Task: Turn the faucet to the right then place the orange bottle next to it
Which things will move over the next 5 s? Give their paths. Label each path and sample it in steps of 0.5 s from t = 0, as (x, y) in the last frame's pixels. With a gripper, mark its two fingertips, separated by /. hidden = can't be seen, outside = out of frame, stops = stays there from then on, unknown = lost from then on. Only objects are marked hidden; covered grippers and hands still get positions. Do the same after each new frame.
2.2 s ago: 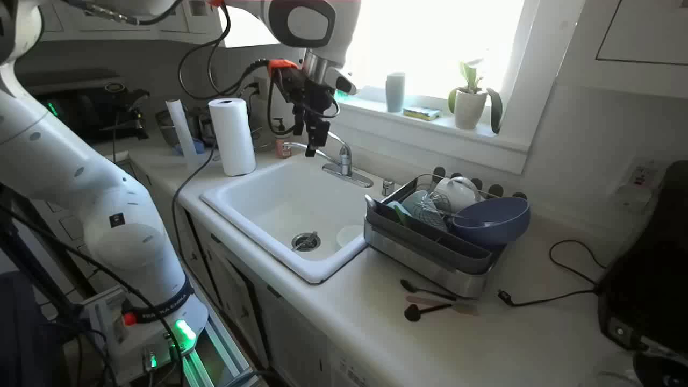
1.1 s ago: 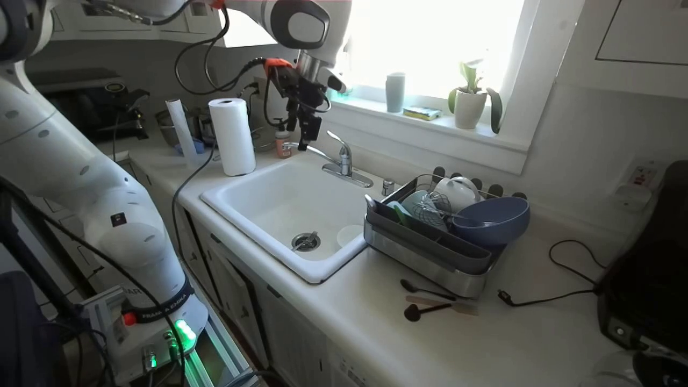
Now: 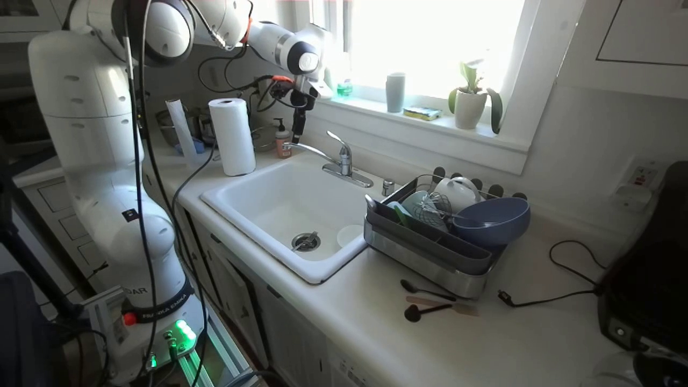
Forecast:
chrome faucet spout: (314, 152) (314, 152) (314, 152) (314, 152) (314, 153) (318, 158) (323, 160) (332, 164) (346, 166) (351, 167) (353, 167)
gripper: (295, 143)/(296, 133) (298, 142)/(298, 132) (290, 149)/(291, 139) (287, 154)/(289, 145) (286, 157)/(288, 150) (295, 162)/(295, 159) (304, 165)/(302, 163) (319, 169)/(317, 168) (340, 175)/(341, 170) (348, 177)/(350, 168) (304, 162)/(301, 154)

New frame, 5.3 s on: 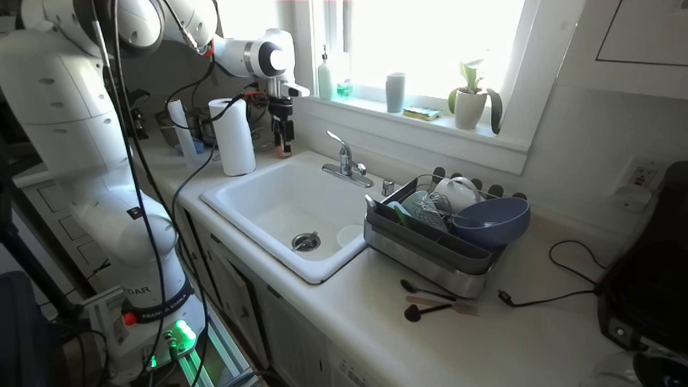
gripper: (288, 152)/(279, 147) (291, 136)/(279, 131) (294, 128)/(286, 120) (280, 123)/(281, 114) (280, 123)/(281, 114) (281, 124)/(281, 114) (284, 125)/(285, 114) (284, 127)/(285, 116) (281, 129)/(282, 123) (278, 129)/(279, 126) (273, 130)/(273, 129)

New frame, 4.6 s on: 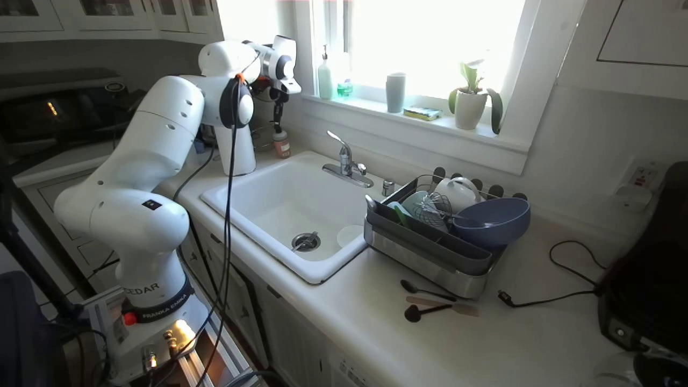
orange pump bottle: (281, 142) (273, 147) (283, 148) (289, 145) (294, 142) (301, 140) (309, 138) (311, 139) (309, 143) stops
gripper: (277, 129)/(278, 127) (273, 129)/(273, 128) (282, 129)/(281, 129) (292, 124)/(291, 124) (293, 124)/(291, 123) (297, 122)/(296, 121) (307, 121)/(306, 121) (310, 121)/(308, 120) (309, 126)/(307, 125) stops

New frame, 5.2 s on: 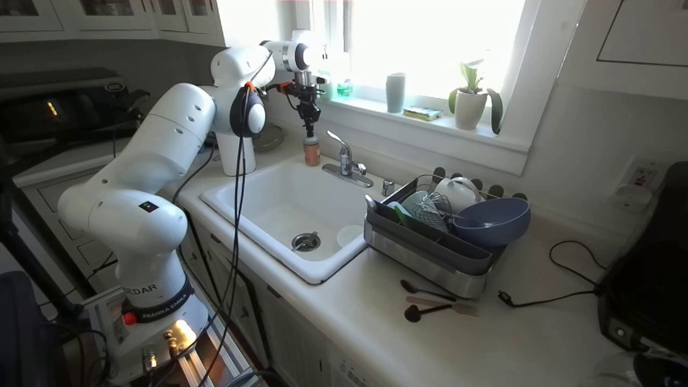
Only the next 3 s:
gripper: (311, 131)/(309, 130) (312, 131)/(310, 130) (315, 130)/(309, 128) (311, 125)/(299, 122) (293, 109)/(283, 107) (290, 96)/(280, 96) (288, 86)/(276, 86)

